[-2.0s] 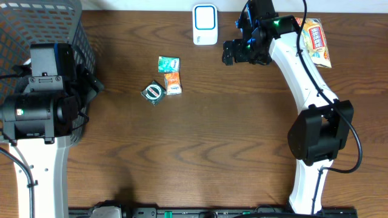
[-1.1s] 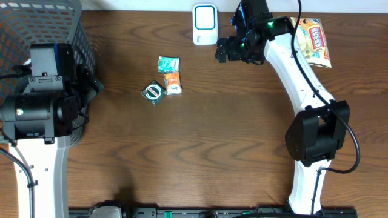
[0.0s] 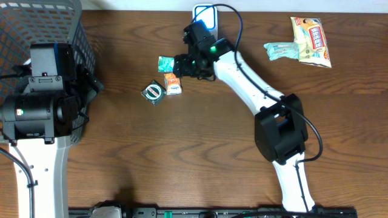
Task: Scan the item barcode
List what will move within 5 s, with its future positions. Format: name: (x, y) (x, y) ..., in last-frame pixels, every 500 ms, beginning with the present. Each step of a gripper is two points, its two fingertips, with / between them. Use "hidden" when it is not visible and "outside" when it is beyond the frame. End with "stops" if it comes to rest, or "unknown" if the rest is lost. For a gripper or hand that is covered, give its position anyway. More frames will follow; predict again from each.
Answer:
small orange packet: (173, 84) (173, 84) (204, 90) (204, 90) (204, 90) (207, 79) (208, 78) (209, 77) (208, 78) (204, 74) (205, 69)
robot's right gripper: (174, 72)/(192, 72) (171, 90)/(183, 89) (205, 90)/(220, 87) (192, 76)/(205, 74) (194, 95)/(198, 94) (217, 78)/(228, 76) (207, 76)/(218, 77) (206, 77)/(217, 81) (212, 82)/(212, 82) (207, 78)/(207, 78) (204, 70)/(204, 70)

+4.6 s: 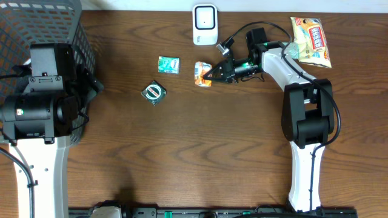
small orange packet: (203, 74) (206, 67) (208, 63) (210, 67) (211, 71) (211, 71) hidden hidden hidden hidden hidden
robot's right gripper: (205, 77)/(205, 77) (207, 67)/(207, 67) (207, 67)/(207, 67) (211, 72)/(211, 72) (212, 73)/(212, 73) (212, 73)/(212, 73) (204, 77)/(204, 77) (219, 5)/(219, 5) (210, 8)/(210, 8) (219, 12)/(219, 12) (306, 25)/(314, 20)

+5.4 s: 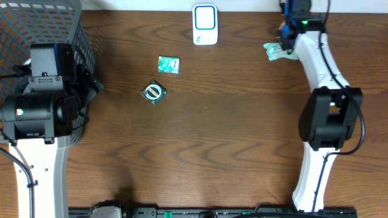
small orange packet: (285, 29) (269, 25) stops
small teal tissue pack: (169, 64) (169, 64) (169, 64) (169, 64) (169, 64) (169, 65) (174, 74) (191, 100) stops
robot's right gripper: (285, 37)/(313, 26) (195, 57)/(216, 40) (161, 56)/(175, 53) (182, 76)/(182, 76) (175, 50)/(176, 50) (168, 49)/(170, 49) (180, 70)/(180, 70) (193, 95)/(206, 89) (190, 90)/(214, 79) (188, 99)/(200, 93) (190, 100)/(197, 97)

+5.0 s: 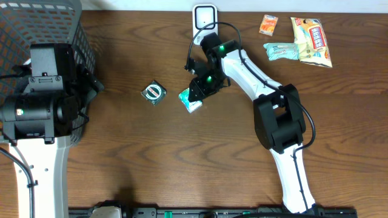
small teal tissue pack: (190, 100) (193, 92) (196, 84) (199, 76) (215, 63) (223, 58) (221, 64) (218, 42) hidden hidden hidden
robot's right gripper: (190, 100)/(197, 97) (193, 102)/(193, 102) (189, 100)/(189, 100) (203, 78)/(203, 78) (218, 64)/(218, 64) (226, 61)/(226, 61) (216, 78)/(216, 78) (219, 30)/(219, 30) outside (215, 11)/(215, 11) (211, 14)/(211, 14)

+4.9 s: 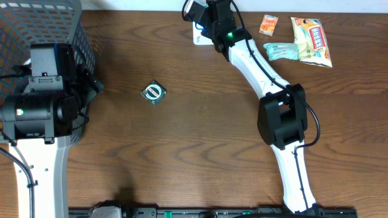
dark green box with round label: (153, 92) (153, 92) (153, 92) (153, 92) (153, 92) (153, 92) (157, 93) (161, 93) (166, 94) (185, 92) (187, 91)
robot's right gripper: (211, 14)/(211, 14) (212, 14)/(212, 14) (281, 15)/(281, 15) (277, 42)/(303, 27) (207, 50)/(223, 43) (146, 91)/(165, 70) (148, 101)/(163, 82) (154, 107)/(165, 91) (172, 105)/(180, 94) (203, 96)/(216, 82) (180, 86)/(207, 79)

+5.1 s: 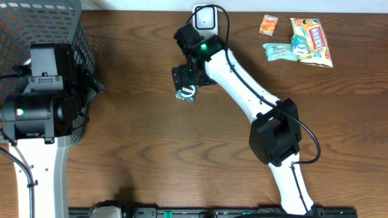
dark green box with round label: (187, 91) (187, 91) (187, 91) (190, 85) (193, 78) (199, 68) (209, 52) (207, 47) (207, 54) (209, 71) hidden
robot's right gripper: (178, 85)/(204, 82) (175, 83)/(201, 89) (177, 87)/(198, 93) (181, 92)/(195, 96) (184, 90)/(197, 95) (194, 57)/(201, 70) (205, 41)/(208, 58) (203, 38)/(206, 55) (203, 39)/(207, 55) (203, 67)/(216, 75) (203, 35)/(220, 39)

